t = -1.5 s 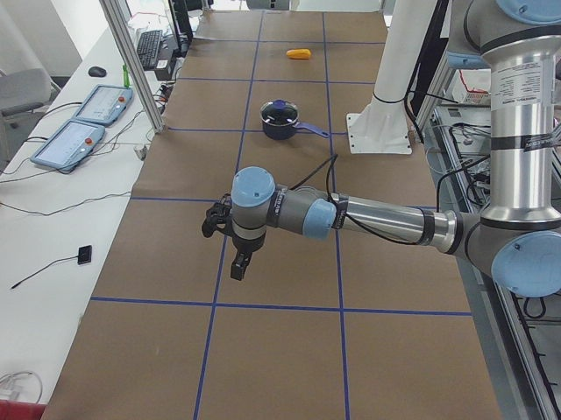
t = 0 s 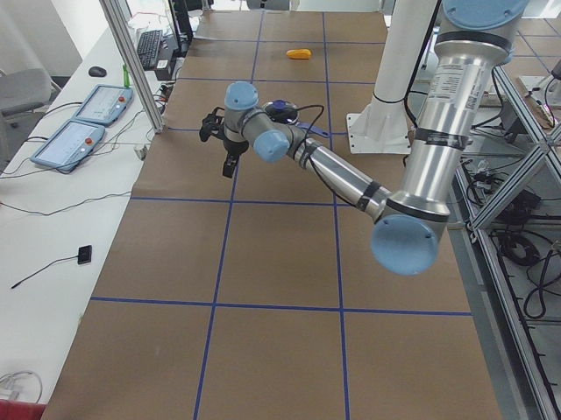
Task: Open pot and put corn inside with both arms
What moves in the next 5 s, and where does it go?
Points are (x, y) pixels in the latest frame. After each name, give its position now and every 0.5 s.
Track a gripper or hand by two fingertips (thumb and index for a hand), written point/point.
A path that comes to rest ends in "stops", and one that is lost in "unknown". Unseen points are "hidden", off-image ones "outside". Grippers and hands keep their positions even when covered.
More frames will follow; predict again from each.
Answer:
glass lid with blue knob: (280, 112) (280, 112) (280, 112) (280, 112) (280, 112) (279, 112) (276, 112) (274, 111) (273, 149) (272, 189) (273, 217)
robot's left gripper: (229, 178)/(238, 157) (253, 135)/(256, 119) (270, 114)/(272, 100) (277, 110)/(278, 96) (282, 112)/(282, 99) (281, 114)/(282, 102) (281, 112)/(282, 103) (274, 114)/(276, 105) (259, 149)/(266, 139) (261, 194)/(272, 184) (272, 232)/(284, 221)

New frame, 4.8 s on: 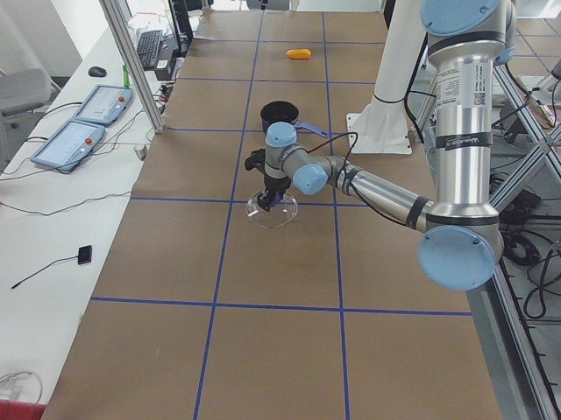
glass lid with blue knob: (272, 209) (273, 224) (275, 239) (276, 249) stops
robot's left gripper: (269, 215)/(281, 205) (272, 244)/(284, 233) (271, 250)/(283, 238) (268, 251)/(284, 233) (241, 264)/(257, 242) (238, 291)/(251, 262) stops
robot's right gripper: (264, 14)/(262, 6) (264, 14)/(262, 6) (264, 14)/(262, 6) (264, 14)/(262, 7) (264, 16)/(262, 8) (266, 24)/(266, 17) (282, 45)/(282, 38) (294, 58)/(294, 50) (301, 62)/(300, 55) (302, 61)/(301, 55) (300, 65)/(300, 60)

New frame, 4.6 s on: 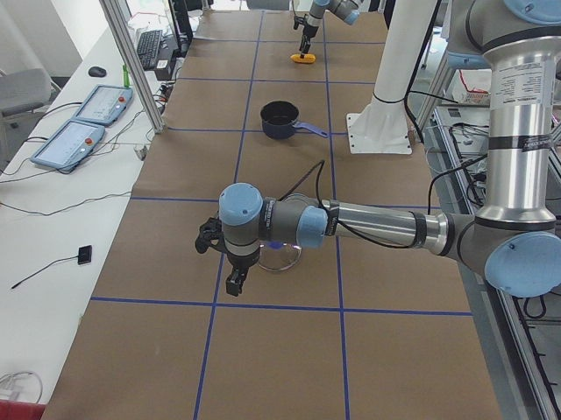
yellow corn cob: (303, 59) (296, 61) (290, 63) (273, 76) (271, 91) (275, 107) (279, 123) stops
robot's left gripper: (238, 290)/(252, 262) (238, 290)/(252, 262) (238, 290)/(252, 262) (238, 290)/(252, 262) (239, 291)/(252, 263) (239, 292)/(252, 263) (241, 295)/(253, 266) (244, 299)/(254, 269) (251, 301)/(260, 271) (260, 304)/(268, 273) (262, 305)/(270, 274)
robot's right gripper: (302, 62)/(301, 55) (300, 65)/(299, 61) (293, 65)/(292, 63) (267, 80)/(268, 77) (264, 100)/(265, 97) (266, 102)/(269, 96) (244, 71)/(247, 63) (242, 36)/(241, 27) (261, 19)/(261, 11) (271, 12)/(269, 4) (277, 13)/(275, 5)

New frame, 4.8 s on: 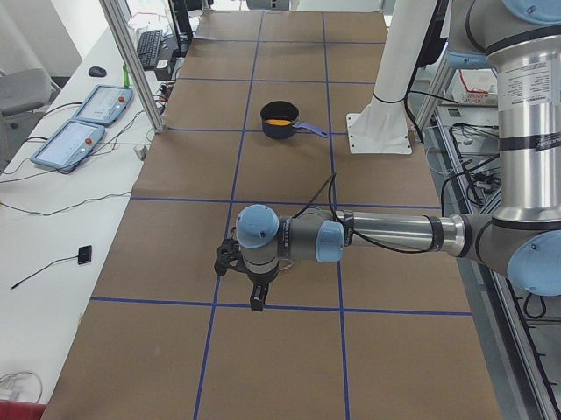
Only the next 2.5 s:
human hand on the left: outside outside outside outside (415, 104)/(411, 108) (433, 131)/(427, 135)
human hand on the right: outside outside (466, 87)/(467, 94) (466, 106)/(467, 113) (465, 139)/(466, 146) outside

